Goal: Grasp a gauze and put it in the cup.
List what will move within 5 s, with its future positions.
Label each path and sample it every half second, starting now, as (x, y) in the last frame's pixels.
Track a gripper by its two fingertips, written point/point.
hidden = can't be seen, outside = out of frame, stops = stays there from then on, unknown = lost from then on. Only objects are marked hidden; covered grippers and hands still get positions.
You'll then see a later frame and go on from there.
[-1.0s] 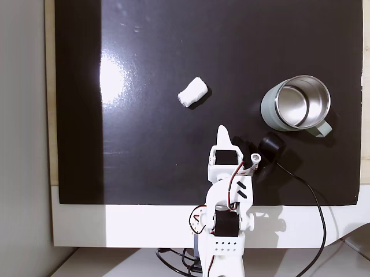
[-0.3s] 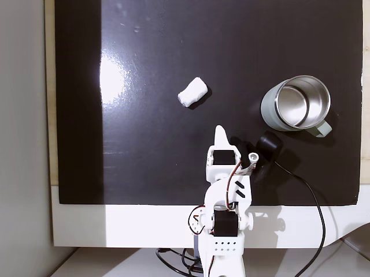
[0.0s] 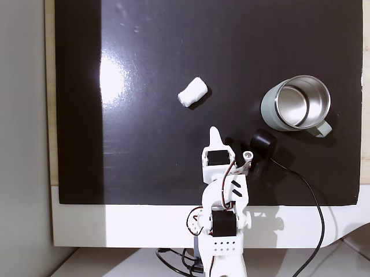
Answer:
white gauze roll: (193, 92) (193, 92) (193, 92) (193, 92) (193, 92) (193, 92) hidden hidden hidden hidden (287, 97)
gripper: (217, 129)/(217, 128) (214, 121)/(214, 120) (215, 115)/(215, 114) (212, 107)/(202, 84) (206, 103)/(194, 82) (204, 102)/(194, 82) (200, 102)/(193, 90) (197, 104)/(195, 101) (197, 91)/(195, 87) (242, 87)/(242, 82) (294, 102)/(296, 97)

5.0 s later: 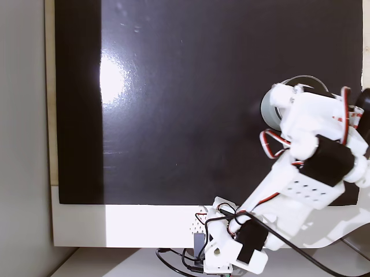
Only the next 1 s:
white gauze roll: (287, 97) (302, 106) (308, 109)
gripper: (294, 102)/(296, 97) (315, 118)/(318, 113) (315, 115)/(318, 111)

